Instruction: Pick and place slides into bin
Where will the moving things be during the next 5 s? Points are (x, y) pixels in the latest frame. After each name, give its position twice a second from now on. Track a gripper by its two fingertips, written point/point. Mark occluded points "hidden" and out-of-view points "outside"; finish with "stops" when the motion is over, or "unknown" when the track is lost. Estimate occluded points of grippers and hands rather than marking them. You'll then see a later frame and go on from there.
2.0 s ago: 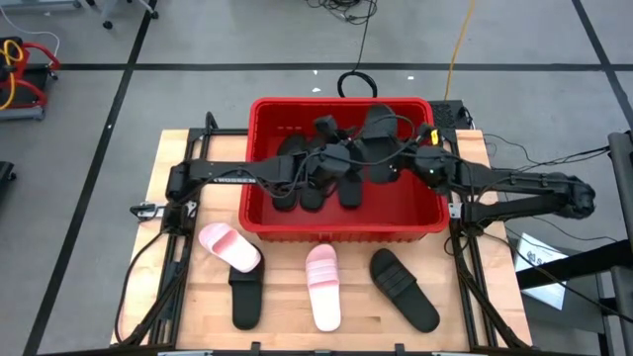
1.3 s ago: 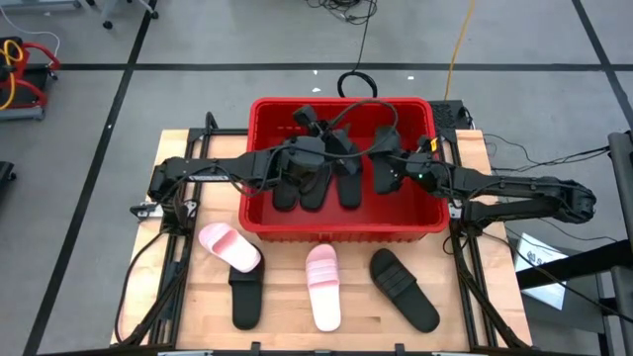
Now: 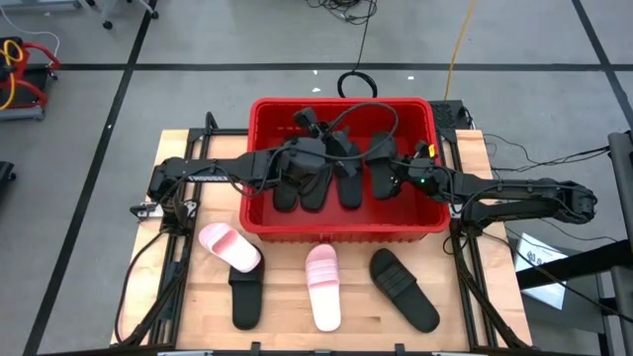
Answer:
small black slide: (382, 165) (379, 171) (380, 169) (391, 178) (397, 181) (398, 181) (398, 181) (398, 181) (398, 181) (397, 180) (396, 175)
robot's left gripper: (343, 116)/(348, 124) (339, 112)/(343, 121) (334, 101)/(338, 109) (333, 100)/(337, 108) (332, 101)/(336, 109) (333, 100)/(337, 109) (333, 100)/(337, 108) (332, 100)/(336, 109) (330, 98)/(335, 106) (327, 93)/(332, 102) (327, 93)/(332, 101)
robot's right gripper: (390, 157)/(390, 157) (387, 162)/(387, 162) (389, 161)/(389, 161) (388, 164)/(391, 161) (386, 162)/(391, 155) (388, 144)/(393, 137) (393, 119)/(398, 112) (390, 148)/(391, 141) (390, 173)/(389, 167) (393, 173)/(392, 166) (388, 164)/(388, 159)

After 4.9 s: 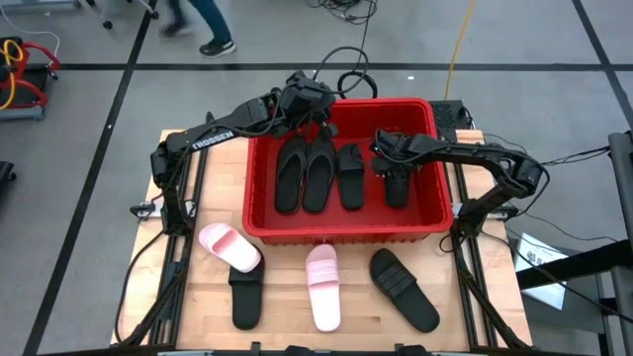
small black slide: (397, 176) (396, 171) (385, 168) (377, 167) stops
robot's left gripper: (327, 93)/(332, 101) (327, 93)/(332, 101) (327, 93)/(332, 102) (327, 93)/(332, 102) (327, 93)/(332, 102) (320, 94)/(325, 102) (277, 114)/(282, 122) (261, 170)/(268, 177) (238, 250)/(245, 255) (219, 252)/(227, 256) (210, 240)/(217, 244)
robot's right gripper: (389, 167)/(389, 160) (386, 161)/(386, 161) (374, 158)/(374, 157) (372, 156)/(372, 154) (372, 159)/(372, 151) (377, 152)/(379, 142) (381, 141)/(386, 131) (387, 167)/(389, 155) (395, 179)/(395, 166) stops

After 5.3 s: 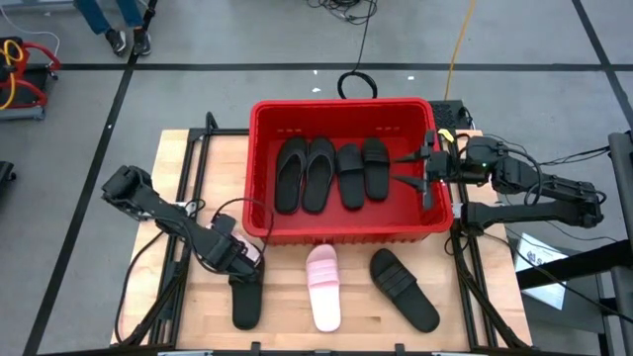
pink slide: (229, 247) (229, 247) (229, 247) (231, 248) (237, 255) (247, 269) (257, 278) (277, 220) (295, 176) (303, 166) (309, 164)
robot's left gripper: (208, 238)/(215, 242) (211, 240)/(218, 244) (209, 239)/(217, 243) (209, 241)/(210, 242) (212, 242)/(213, 242) (230, 257)/(230, 258) (253, 254)/(253, 255) (272, 187)/(272, 187) (286, 153)/(286, 153) (294, 141)/(294, 141) (310, 144)/(310, 144)

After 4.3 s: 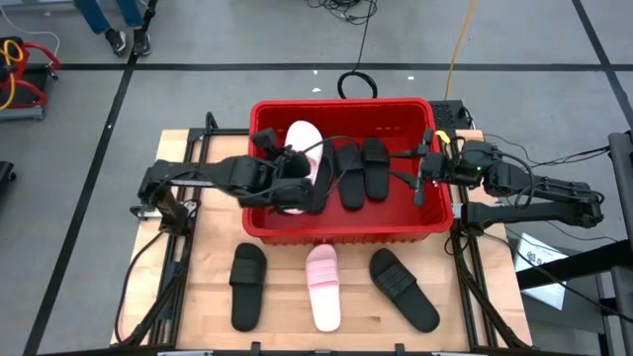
pink slide: (301, 167) (307, 165) (313, 163) (318, 160) (321, 162) stops
robot's left gripper: (290, 147)/(290, 147) (302, 141)/(302, 141) (315, 144)/(315, 144) (315, 144)/(315, 144) (319, 145)/(319, 146) (318, 145)/(318, 147) (314, 145)/(316, 152) (312, 147)/(313, 155) (311, 149)/(312, 157) (299, 152)/(302, 162) (300, 218)/(304, 228)
robot's right gripper: (386, 169)/(388, 156) (391, 167)/(393, 153) (397, 165)/(399, 152) (397, 165)/(399, 152) (396, 167)/(398, 154) (396, 167)/(398, 154) (396, 167)/(398, 154) (396, 167)/(398, 154) (396, 167)/(398, 154) (399, 173)/(400, 160) (409, 186)/(408, 172)

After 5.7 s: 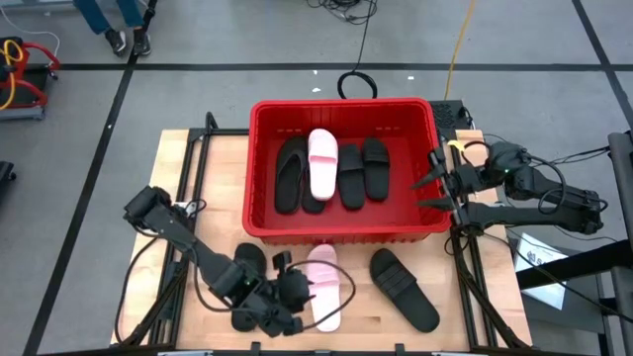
pink slide: (323, 287) (323, 287) (323, 287) (323, 287) (323, 287) (322, 287) (319, 288) (321, 296) (323, 304) (321, 309) (328, 279)
robot's left gripper: (314, 283)/(316, 294) (314, 280)/(316, 290) (312, 280)/(314, 289) (314, 281)/(315, 290) (315, 276)/(317, 286) (313, 275)/(314, 284) (310, 266)/(312, 275) (311, 265)/(311, 267) (318, 278)/(318, 278) (325, 286)/(325, 286) (334, 257)/(334, 257)

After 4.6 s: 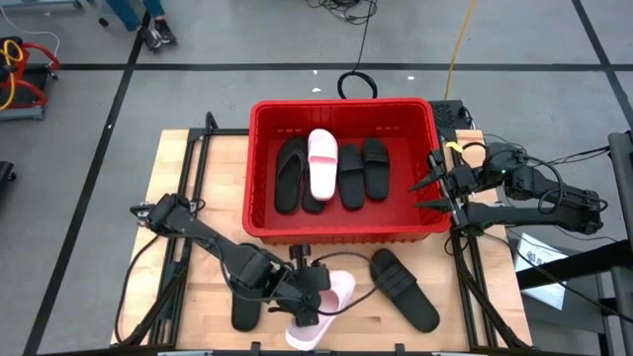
pink slide: (320, 310) (330, 272) (315, 188) (300, 183) (290, 175) (292, 168) (295, 169) stops
robot's left gripper: (324, 283)/(324, 283) (332, 243)/(332, 243) (305, 161)/(305, 161) (294, 147)/(294, 147) (281, 153)/(281, 153) (290, 150)/(290, 150) (295, 149)/(295, 149) (295, 151)/(295, 151) (295, 149)/(295, 155) (297, 156)/(298, 163) (295, 151)/(295, 158)
robot's right gripper: (414, 205)/(409, 192) (414, 204)/(409, 191) (408, 191)/(406, 177) (408, 191)/(406, 177) (408, 191)/(406, 177) (406, 185)/(405, 172) (406, 185)/(405, 172) (406, 185)/(405, 172) (406, 185)/(405, 172) (406, 185)/(405, 172) (405, 180)/(405, 167)

